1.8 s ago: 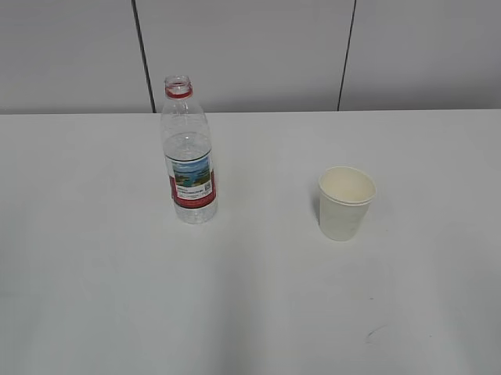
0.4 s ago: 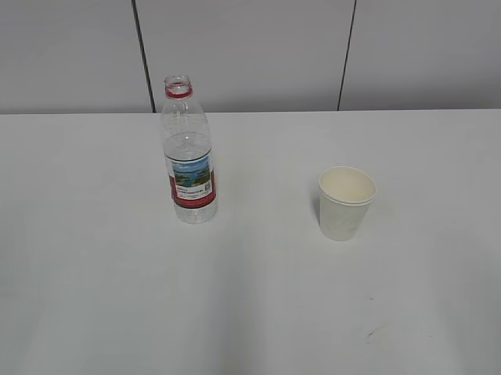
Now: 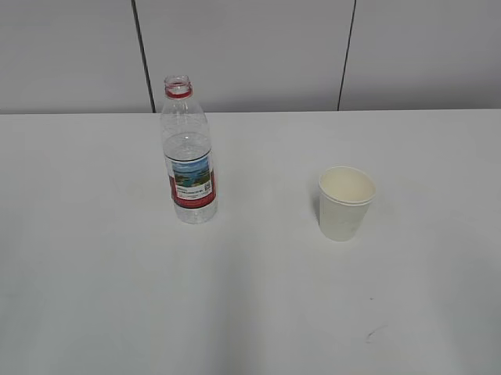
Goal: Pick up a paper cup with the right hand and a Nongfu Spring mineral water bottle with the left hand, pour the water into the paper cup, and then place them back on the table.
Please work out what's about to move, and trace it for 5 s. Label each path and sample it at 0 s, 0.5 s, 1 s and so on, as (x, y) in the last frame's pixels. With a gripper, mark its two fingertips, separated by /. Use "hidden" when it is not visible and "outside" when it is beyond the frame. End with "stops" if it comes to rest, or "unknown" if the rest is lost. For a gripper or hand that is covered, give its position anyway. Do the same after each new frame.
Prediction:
robot's left gripper: outside outside outside outside outside outside outside/(23, 131) (66, 172)/(102, 181) (73, 177)/(109, 187) (73, 175)/(109, 184) (73, 173)/(109, 183)
robot's right gripper: outside outside outside outside outside outside (459, 134)/outside (406, 177)/(445, 159) (367, 203)/(399, 185) (360, 236)/(389, 216) (352, 231)/(380, 209)

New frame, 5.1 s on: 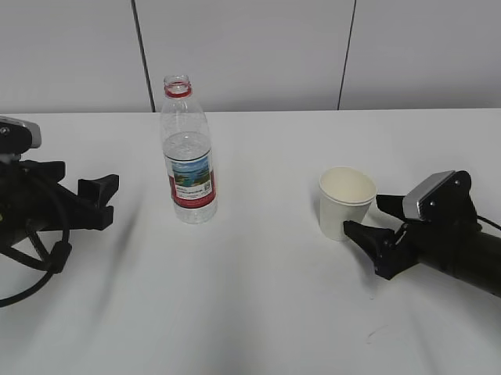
clear water bottle with red label: (189, 156) (189, 156) (189, 156) (189, 156) (189, 156) (189, 156) (189, 156) (187, 155) (185, 151) (185, 139) (183, 122)
white paper cup: (345, 202) (345, 202) (344, 198) (344, 198) (344, 195) (344, 194) (344, 194) (342, 196) (339, 196) (334, 187) (328, 182)
robot's left gripper: (73, 172)/(109, 181) (72, 164)/(108, 174) (71, 162)/(107, 172) (71, 162)/(107, 171) (97, 181)/(130, 194) (132, 185)/(167, 202) (169, 179)/(200, 195) (181, 179)/(204, 191) (186, 181)/(198, 187) (185, 174)/(196, 180) (175, 147)/(187, 156)
robot's right gripper: (351, 227)/(378, 205) (342, 235)/(368, 213) (333, 227)/(358, 205) (327, 223)/(351, 203) (329, 217)/(350, 200) (329, 217)/(350, 200) (328, 217)/(349, 201) (328, 218)/(348, 201) (323, 223)/(343, 205) (318, 211)/(337, 191) (316, 209)/(333, 191)

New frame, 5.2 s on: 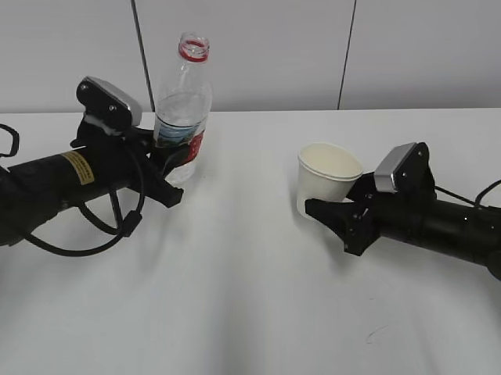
clear water bottle with red label: (182, 116) (185, 109) (191, 98) (194, 96) (195, 109) (188, 117) (184, 113) (179, 109) (175, 107) (177, 109) (185, 114)
white paper cup: (326, 181) (310, 174) (300, 158) (287, 150) (266, 151) (262, 170) (263, 168) (263, 166) (263, 164) (263, 166) (260, 174)
robot's left gripper: (173, 140)/(184, 149) (170, 132)/(181, 141) (171, 112)/(181, 124) (170, 112)/(177, 126) (170, 115)/(176, 130) (164, 117)/(170, 132) (159, 106)/(163, 122) (155, 97)/(158, 114) (151, 96)/(152, 114) (152, 95)/(152, 112) (161, 96)/(160, 113)
robot's right gripper: (311, 205)/(327, 186) (296, 202)/(310, 184) (289, 181)/(303, 164) (280, 176)/(294, 159) (260, 174)/(273, 157) (260, 196)/(270, 177) (261, 195)/(272, 177) (259, 188)/(270, 170) (259, 188)/(270, 170) (259, 192)/(270, 174) (259, 199)/(268, 180)

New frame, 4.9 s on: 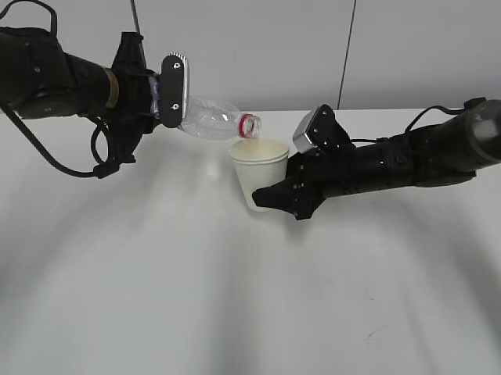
clear water bottle with red label: (186, 113) (182, 118) (181, 119) (180, 120) (179, 120) (179, 117) (179, 116) (180, 116) (183, 112) (195, 94) (183, 70)
white paper cup: (261, 173) (258, 177) (257, 183) (259, 188) (260, 191) (262, 196) (263, 197) (263, 195) (262, 189) (264, 160) (291, 122)
robot's left gripper: (161, 96)/(160, 113) (158, 96)/(155, 114) (157, 95)/(154, 113) (157, 94)/(154, 112) (158, 94)/(154, 112) (158, 89)/(154, 107) (159, 89)/(154, 107) (159, 89)/(155, 107) (160, 89)/(156, 107) (165, 90)/(169, 109) (162, 80)/(176, 91)
robot's right gripper: (259, 197)/(268, 178) (255, 201)/(264, 182) (257, 208)/(264, 188) (260, 214)/(268, 194) (262, 216)/(269, 196) (265, 220)/(272, 200) (266, 221)/(273, 200) (266, 221)/(273, 200) (264, 215)/(272, 195) (260, 186)/(271, 167) (279, 142)/(295, 127)

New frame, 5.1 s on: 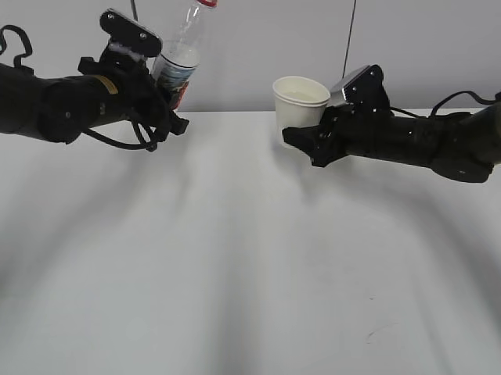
clear water bottle with red label: (178, 64) (161, 75) (170, 107) (197, 133) (208, 147) (209, 148) (210, 147) (208, 146) (193, 142) stops
white paper cup: (300, 112) (308, 114) (308, 127) (308, 139) (309, 146) (310, 147) (307, 150) (307, 151) stops
robot's left gripper: (160, 85)/(175, 95) (153, 107)/(169, 112) (171, 140)/(186, 144) (197, 157)/(210, 163) (208, 173)/(220, 181) (208, 173)/(223, 182) (205, 171)/(226, 185) (202, 166)/(223, 181) (163, 165)/(186, 179) (129, 175)/(154, 185) (59, 172)/(89, 175)
robot's right gripper: (287, 135)/(304, 121) (296, 134)/(313, 121) (296, 147)/(313, 135) (297, 158)/(314, 145) (298, 164)/(315, 152) (297, 165)/(316, 152) (293, 164)/(317, 148) (294, 167)/(316, 150) (300, 179)/(322, 162) (317, 185)/(339, 167) (395, 166)/(427, 157)

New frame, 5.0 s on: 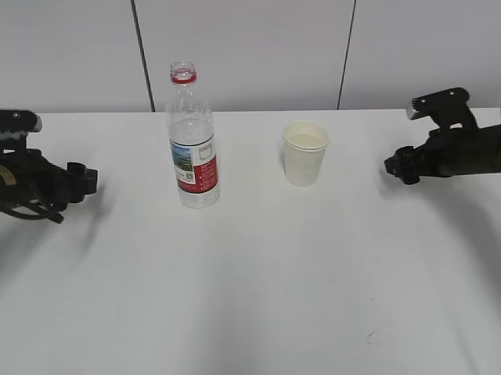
robot's left gripper: (61, 173)/(91, 175) (13, 165)/(47, 170) outside/(20, 167) outside/(21, 148) outside outside outside outside outside outside outside
robot's right gripper: (389, 166)/(420, 156) (446, 132)/(486, 129) (457, 146)/(499, 144) (455, 133)/(498, 132) (488, 136)/outside outside outside outside outside outside outside

